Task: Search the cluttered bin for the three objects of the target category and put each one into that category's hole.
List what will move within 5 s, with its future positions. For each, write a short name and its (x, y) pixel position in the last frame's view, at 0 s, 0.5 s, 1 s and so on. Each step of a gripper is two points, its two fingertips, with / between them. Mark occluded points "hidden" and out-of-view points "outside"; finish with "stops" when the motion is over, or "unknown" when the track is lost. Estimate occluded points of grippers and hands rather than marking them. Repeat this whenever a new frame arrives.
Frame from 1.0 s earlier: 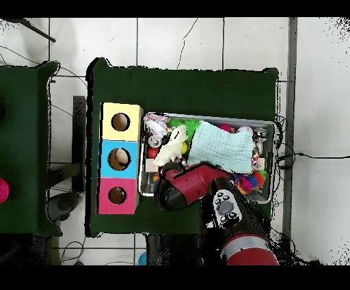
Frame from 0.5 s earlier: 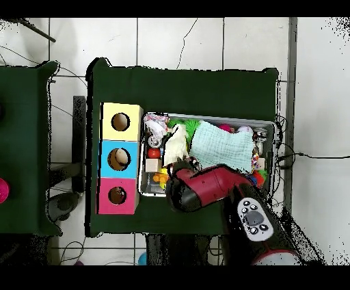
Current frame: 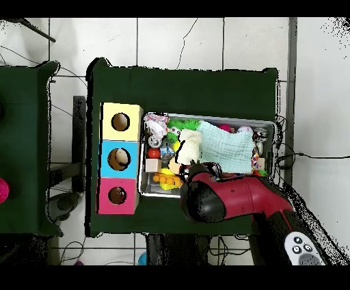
cream cloth: (189, 148) (196, 155) (191, 154) (195, 155) (201, 157) (207, 159) (208, 160) (207, 161) (221, 165) (234, 169) (244, 170)
gripper: (195, 159)/(195, 159) (201, 164)/(201, 164) (197, 162)/(197, 162) (201, 162)/(201, 162) (209, 165)/(209, 165) (216, 168)/(216, 168) (217, 167)/(217, 167) (215, 169)/(215, 169) (228, 169)/(228, 169) (247, 178)/(247, 178) (256, 177)/(256, 177)

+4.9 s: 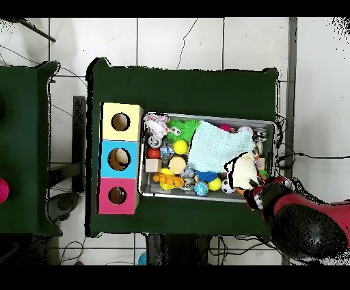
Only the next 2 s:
cream cloth: (242, 171) (249, 166) (242, 160) stops
gripper: (254, 178)/(254, 178) (262, 173)/(262, 173) (261, 173)/(273, 166) (260, 174)/(272, 166) (229, 177)/(239, 168)

